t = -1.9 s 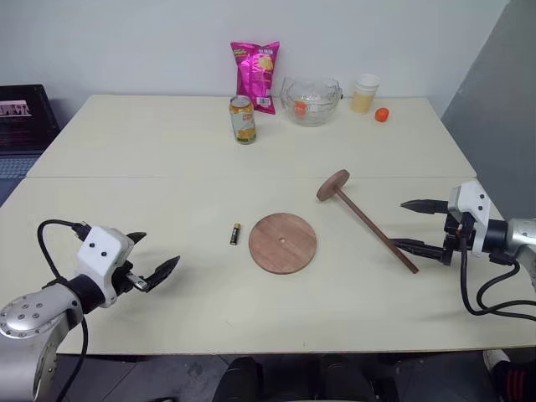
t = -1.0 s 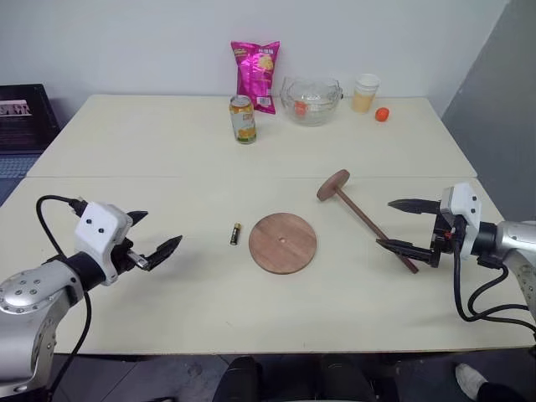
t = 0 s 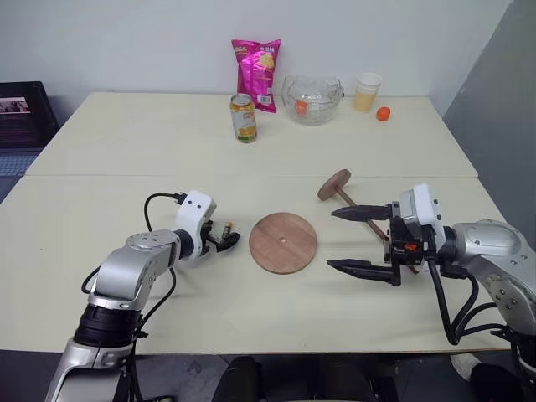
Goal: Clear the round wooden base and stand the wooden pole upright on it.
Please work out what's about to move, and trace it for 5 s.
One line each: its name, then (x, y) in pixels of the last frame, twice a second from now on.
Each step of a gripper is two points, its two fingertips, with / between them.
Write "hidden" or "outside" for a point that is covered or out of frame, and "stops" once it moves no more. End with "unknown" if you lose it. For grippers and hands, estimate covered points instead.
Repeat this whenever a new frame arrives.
black and gold battery: (226, 232) (222, 231) (218, 230) (187, 221) (136, 202) (125, 202) (134, 209) (139, 210) stops
left gripper: (240, 235)/(214, 224) (232, 233)/(217, 224) (225, 230)/(220, 225) (195, 219)/(191, 216) (143, 200)/(137, 197) (131, 198)/(125, 196) (141, 202)/(111, 199) (155, 221)/(121, 201) (218, 261)/(200, 223) (260, 257)/(248, 215) (294, 253)/(283, 207)
right gripper: (327, 262)/(331, 214) (326, 263)/(329, 214) (325, 263)/(328, 214) (322, 262)/(324, 212) (314, 256)/(317, 206) (308, 249)/(314, 200) (308, 251)/(313, 202) (330, 244)/(337, 199) (355, 238)/(365, 200) (352, 226)/(372, 203) (360, 232)/(374, 219)

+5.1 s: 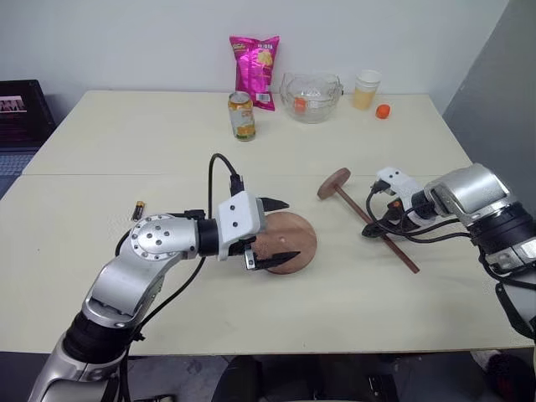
wooden pole with disc top: (360, 213) (360, 213) (354, 204) (338, 166) (317, 111) (283, 148) (282, 158) (278, 167) (278, 172) (281, 176) (277, 173)
left gripper: (301, 252)/(290, 206) (305, 255)/(293, 210) (304, 257)/(291, 212) (279, 257)/(265, 215) (245, 251)/(225, 214) (241, 249)/(219, 212) (234, 259)/(213, 221) (233, 269)/(214, 230) stops
right gripper: (362, 234)/(374, 223) (363, 234)/(369, 226) (355, 227)/(360, 220) (333, 201)/(337, 194) (296, 171)/(301, 162) (268, 195)/(272, 187) (269, 199)/(274, 192) (267, 204)/(272, 197) stops

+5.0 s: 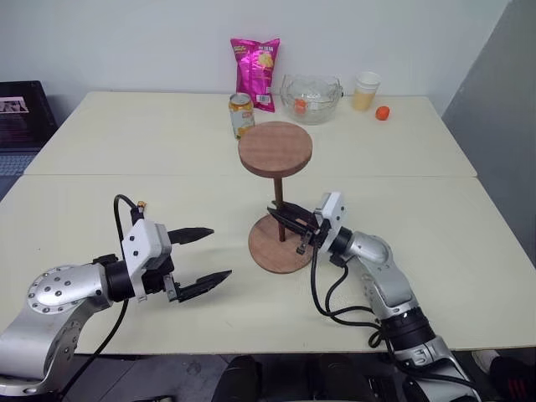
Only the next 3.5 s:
wooden pole with disc top: (277, 173) (276, 178) (276, 177) (279, 178) (283, 180) stops
left gripper: (232, 271)/(214, 231) (234, 271)/(215, 230) (234, 271)/(215, 230) (234, 271)/(216, 232) (234, 273)/(217, 234) (234, 273)/(217, 234) (230, 266)/(212, 229) (227, 260)/(208, 224)
right gripper: (267, 208)/(272, 201) (267, 212)/(271, 205) (268, 211)/(272, 204) (270, 212)/(274, 205) (273, 214)/(277, 207) (277, 219)/(281, 210) (289, 241)/(296, 218) (301, 262)/(312, 225)

